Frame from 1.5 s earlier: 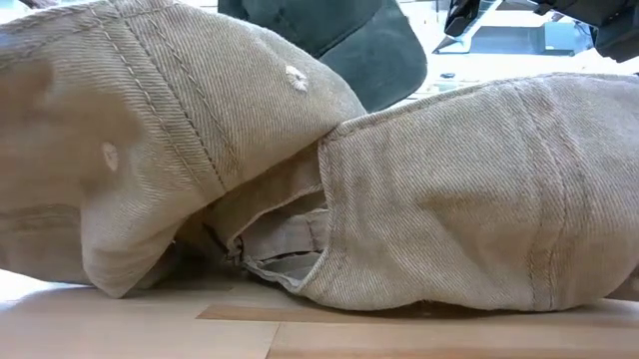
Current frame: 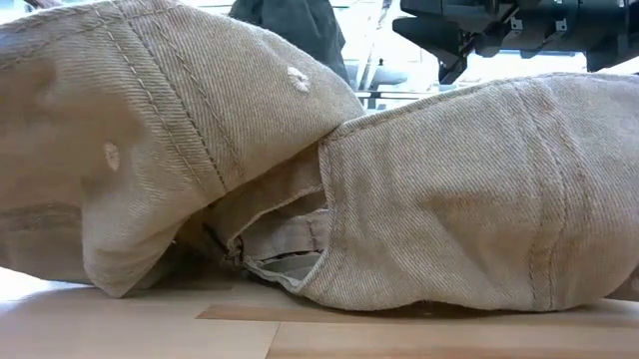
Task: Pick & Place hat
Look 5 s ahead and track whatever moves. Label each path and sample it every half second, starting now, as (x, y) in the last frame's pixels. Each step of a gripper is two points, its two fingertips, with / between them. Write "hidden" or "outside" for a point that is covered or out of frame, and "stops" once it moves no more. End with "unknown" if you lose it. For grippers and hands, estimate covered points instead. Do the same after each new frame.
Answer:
dark green cap: (286, 52) (278, 63) (271, 73) hidden hidden hidden hidden hidden hidden hidden hidden
robot's left gripper: outside (308, 20)/(307, 20) (300, 34)/(300, 35) (303, 45)/(303, 45) (312, 78)/(312, 79) (309, 85)/(309, 86) (304, 103)/(303, 104) (305, 102)/(303, 105) (300, 109)/(297, 113) (295, 122)/(292, 126) (288, 125)/(287, 130)
robot's right gripper: (402, 8)/(394, 25) (401, 24)/(393, 39) (392, 51)/(387, 63) (392, 51)/(387, 63) (393, 58)/(388, 70) stops

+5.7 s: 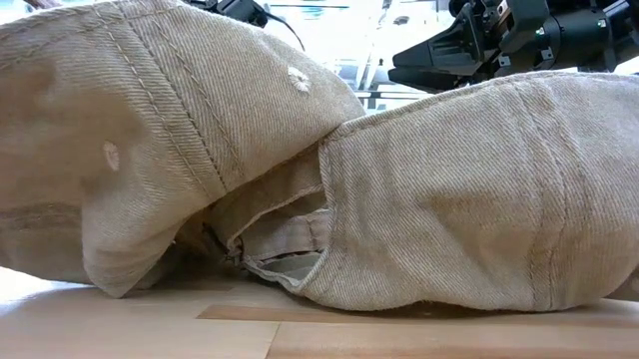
robot's left gripper: (285, 124)/(286, 130) (277, 123)/(279, 130) (282, 98)/(287, 105) (267, 64)/(271, 55) (216, 47)/(207, 24) (210, 37)/(198, 11) (209, 43)/(197, 18) (207, 44)/(194, 18) stops
robot's right gripper: (394, 63)/(389, 74) (394, 63)/(389, 75) (394, 63)/(389, 74) (394, 53)/(391, 66) (366, 59)/(367, 63) (362, 87)/(362, 87) (333, 138)/(333, 138) (309, 142)/(309, 142) (327, 110)/(327, 110) (335, 141)/(335, 141) (322, 146)/(322, 146)

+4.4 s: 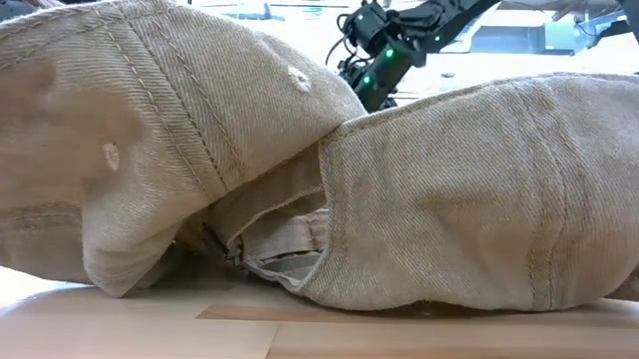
robot's right gripper: (338, 135)/(338, 135) (323, 144)/(323, 144) (321, 140)/(321, 140) (328, 115)/(328, 115) (304, 94)/(304, 94) (311, 108)/(319, 113) (294, 138)/(301, 139) (295, 136)/(301, 134) (304, 141)/(310, 138) (309, 148)/(309, 148) (310, 127)/(310, 127)

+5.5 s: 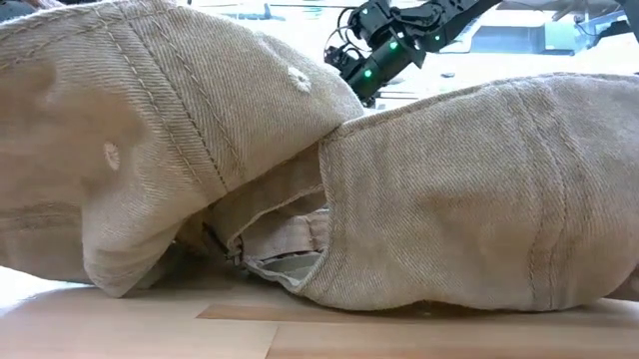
tan baseball cap: (459, 194) (459, 194) (459, 194) (459, 194) (459, 194) (459, 194) (459, 194) (459, 194) (459, 194) (462, 201) (465, 208)
robot's left gripper: (205, 46)/(190, 20) (205, 46)/(190, 20) (204, 46)/(190, 20) (204, 46)/(190, 20) (196, 37)/(175, 8) (181, 21)/outside (185, 22)/outside stops
robot's right gripper: (318, 121)/(318, 121) (325, 134)/(325, 134) (323, 131)/(326, 130) (317, 93)/(324, 92) (364, 72)/(365, 78) (414, 109)/(415, 113) (492, 135)/(487, 144) (559, 133)/(538, 148) (595, 127)/(565, 149) (601, 136)/(569, 153) (629, 164)/(592, 173)

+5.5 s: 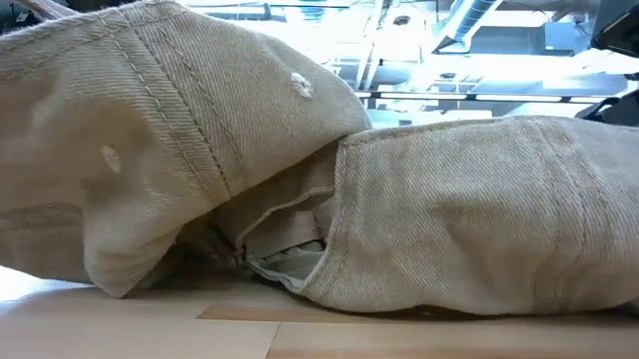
tan baseball cap: (467, 214) (474, 218) (480, 222) (468, 223) (427, 223) (422, 225) (425, 226) (425, 225) (421, 222) (414, 217) (412, 207)
tan baseball cap: (148, 146) (147, 146) (143, 145) (140, 145) (176, 163) (216, 176) (230, 178) stops
robot's left gripper: (187, 22)/outside (189, 24)/outside (189, 24)/outside (189, 25)/outside (190, 25)/outside (189, 25)/outside (191, 27)/outside (191, 27)/outside (191, 27)/outside (192, 28)/outside (195, 37)/(176, 9)
robot's right gripper: outside/(632, 200) outside/(637, 214) outside outside/(614, 221) (597, 222)/(579, 220) (592, 222)/(591, 222) (573, 187)/(567, 187) (584, 190)/(552, 193) (577, 192)/(545, 194) (555, 284)/(528, 271) (533, 250)/(507, 239)

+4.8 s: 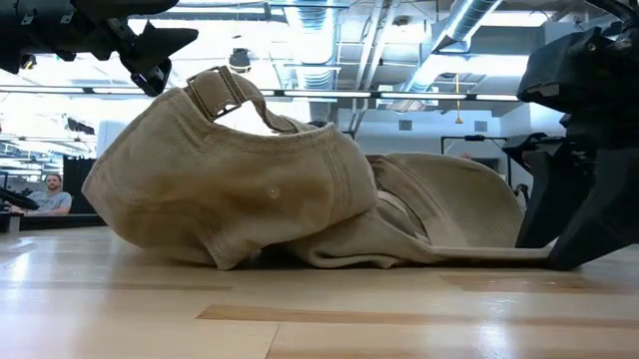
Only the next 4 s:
tan baseball cap: (409, 214) (417, 197) (424, 180) (431, 163) (527, 162) (517, 157) (475, 132) (425, 101) (367, 61)
tan baseball cap: (229, 181) (235, 178) (241, 176) (248, 174) (301, 192) (298, 191) (294, 193) (284, 195) (271, 197)
robot's left gripper: (193, 30)/(173, 1) (198, 40)/(180, 12) stops
robot's right gripper: (544, 262)/(517, 251) (518, 238)/(499, 229) (505, 214)/(503, 213) (513, 103)/(513, 103) (602, 92)/(602, 92) (601, 87)/(600, 87) (522, 72)/(521, 71) (447, 47)/(446, 47) outside

